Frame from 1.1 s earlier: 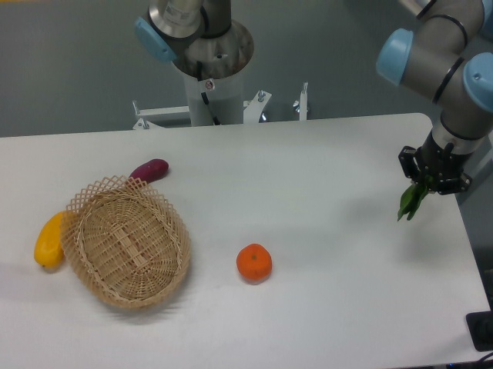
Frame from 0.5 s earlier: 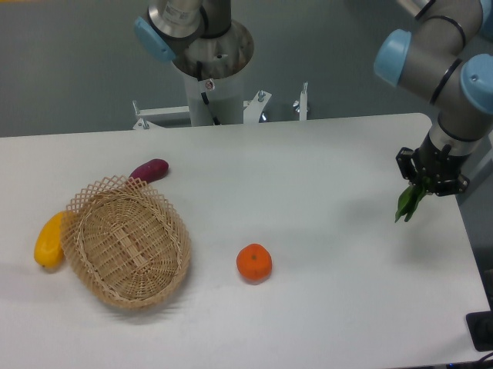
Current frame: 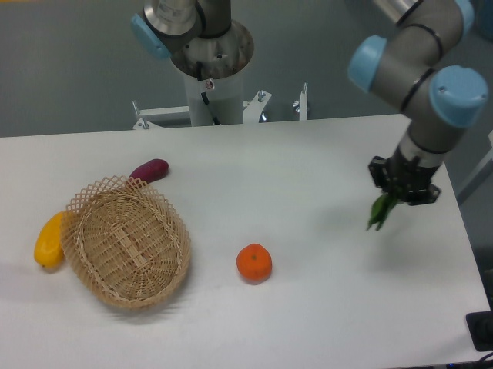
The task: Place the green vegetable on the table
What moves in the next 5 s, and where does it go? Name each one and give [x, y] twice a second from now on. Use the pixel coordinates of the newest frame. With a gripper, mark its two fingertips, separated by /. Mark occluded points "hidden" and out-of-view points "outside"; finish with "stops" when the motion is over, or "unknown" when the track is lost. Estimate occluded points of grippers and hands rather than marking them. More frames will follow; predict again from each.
green bok choy: [385, 207] [341, 239] [297, 271] [303, 289] [309, 307] [312, 317] stops
gripper: [394, 205]/[388, 202] [342, 225]/[337, 221] [307, 264]/[302, 261] [299, 283]/[283, 273] [311, 288]/[274, 264] [321, 282]/[282, 258] [362, 259]/[319, 238] [403, 231]/[360, 209] [432, 213]/[390, 190] [443, 203]/[403, 180] [442, 202]/[402, 178]

